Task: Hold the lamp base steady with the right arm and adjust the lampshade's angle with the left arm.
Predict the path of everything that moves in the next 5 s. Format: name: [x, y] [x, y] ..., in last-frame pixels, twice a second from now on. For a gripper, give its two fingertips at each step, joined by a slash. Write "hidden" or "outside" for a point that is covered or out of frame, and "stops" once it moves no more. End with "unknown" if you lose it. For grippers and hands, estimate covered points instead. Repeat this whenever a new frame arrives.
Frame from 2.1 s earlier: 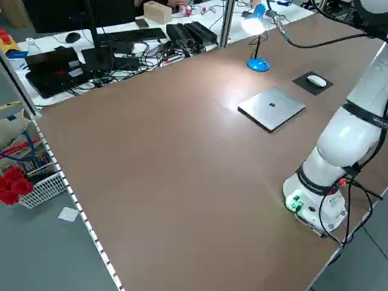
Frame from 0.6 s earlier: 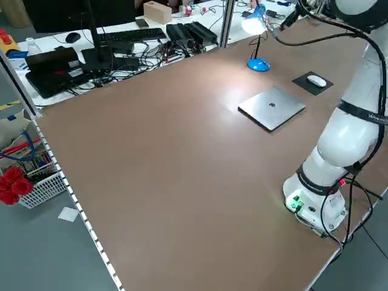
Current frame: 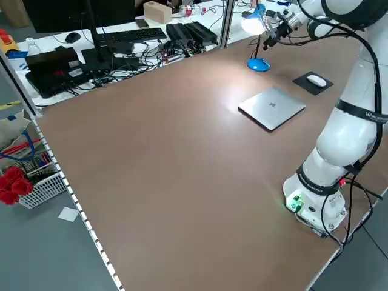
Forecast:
right gripper: [263, 46]/[266, 50] [257, 52]/[261, 55] [254, 54]/[259, 58] stops

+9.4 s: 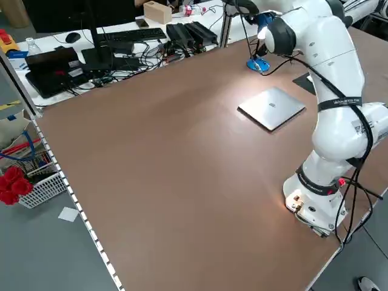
left gripper: [255, 22]/[270, 17] [254, 22]/[271, 16] [254, 23]/[273, 16] [250, 18]/[270, 11] [247, 13]/[268, 6] outside outside outside [202, 9]/[222, 3] [205, 18]/[224, 10] [204, 18]/[223, 11]
right gripper: [253, 56]/[257, 58] [253, 56]/[257, 58] [253, 55]/[258, 59] [253, 55]/[258, 59] [252, 55]/[258, 59] [252, 54]/[258, 58] [252, 53]/[258, 57] [258, 50]/[263, 54] [273, 36]/[277, 40] [301, 6]/[306, 9] [301, 6]/[306, 9]

